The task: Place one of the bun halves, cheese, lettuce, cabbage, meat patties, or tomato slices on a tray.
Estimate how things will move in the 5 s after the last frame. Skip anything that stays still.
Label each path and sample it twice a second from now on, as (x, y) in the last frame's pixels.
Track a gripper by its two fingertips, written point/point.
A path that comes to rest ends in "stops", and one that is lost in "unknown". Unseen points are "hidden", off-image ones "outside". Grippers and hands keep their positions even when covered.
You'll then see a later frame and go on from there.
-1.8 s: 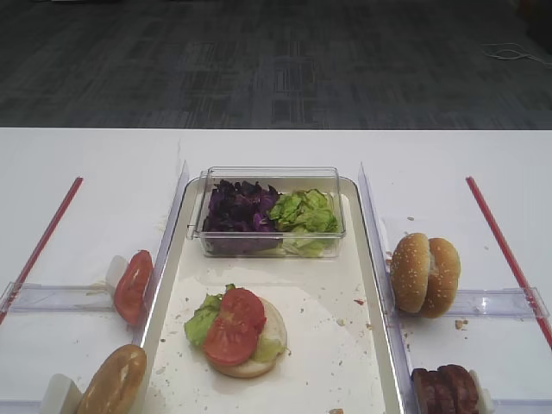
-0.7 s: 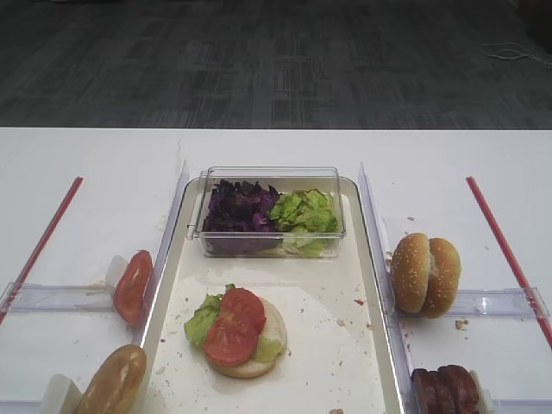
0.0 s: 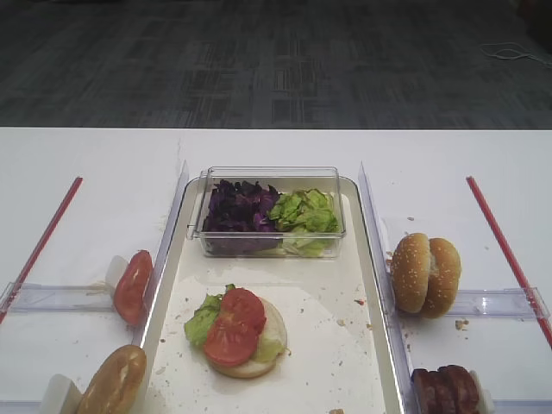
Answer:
robot's right gripper: outside outside outside outside (539, 393)/outside outside outside/(456, 404) (374, 403)/(442, 389) outside/(437, 404) outside/(430, 406) outside/(434, 404)

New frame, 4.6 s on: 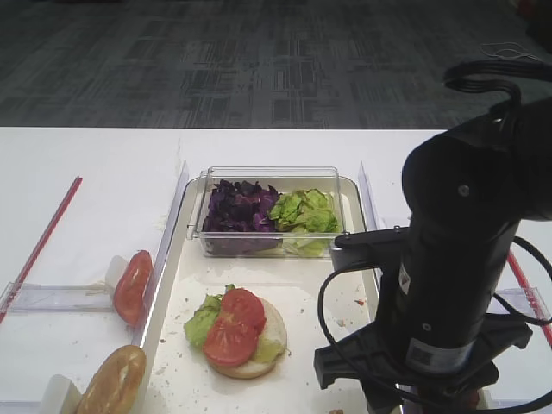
round meat patty slice: (430, 395) hidden hidden hidden hidden hidden hidden hidden hidden hidden (426, 380)
robot's right gripper: outside/(430, 406) outside/(435, 404) (404, 412)/(437, 402) (421, 407)/(436, 402) (421, 407)/(435, 403) (423, 401)/(437, 397) (427, 403)/(441, 399) (427, 406)/(442, 402) (429, 404)/(444, 400) (431, 406)/(447, 402) (430, 394)/(445, 390)

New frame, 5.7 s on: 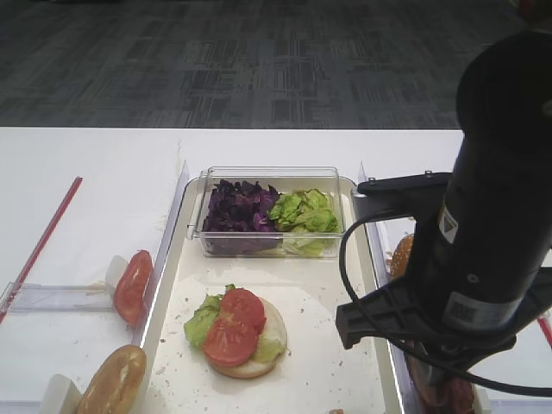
round meat patty slice: (428, 376) (355, 349) (313, 331) (272, 313) (231, 296) (229, 311) (229, 320) (232, 324) (233, 325) (234, 326) (236, 329)
robot's right gripper: (425, 376)/(441, 372) (358, 350)/(372, 346) (317, 295)/(328, 295) (245, 314)/(254, 315) (247, 295)/(254, 299) (244, 311)/(250, 316) (243, 317)/(249, 322) (247, 322)/(253, 326) (247, 322)/(254, 327) (246, 321)/(256, 327) (237, 314)/(265, 333)

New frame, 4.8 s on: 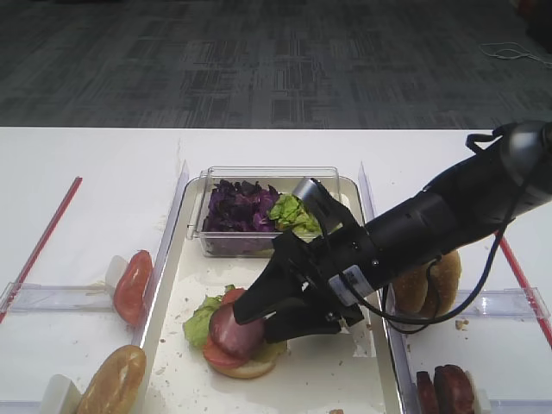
robot's right gripper: (240, 316)/(263, 331) (235, 312)/(266, 333) (236, 306)/(266, 326) (253, 302)/(287, 311) (291, 270)/(329, 268) (348, 231)/(388, 219) (387, 211)/(427, 191) (396, 209)/(437, 188) (462, 190)/(508, 177) (521, 182)/outside (516, 181)/outside

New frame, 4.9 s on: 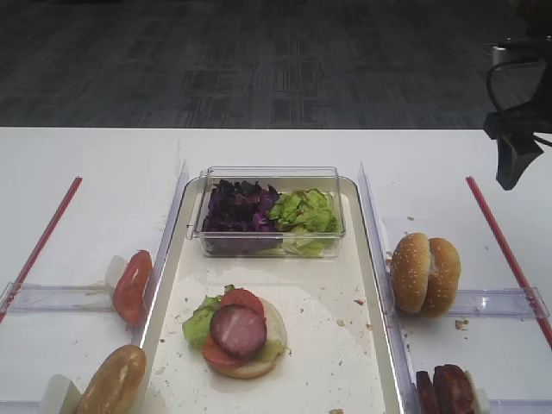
robot's right gripper: (516, 181)/outside (519, 171)/outside outside outside outside outside stops

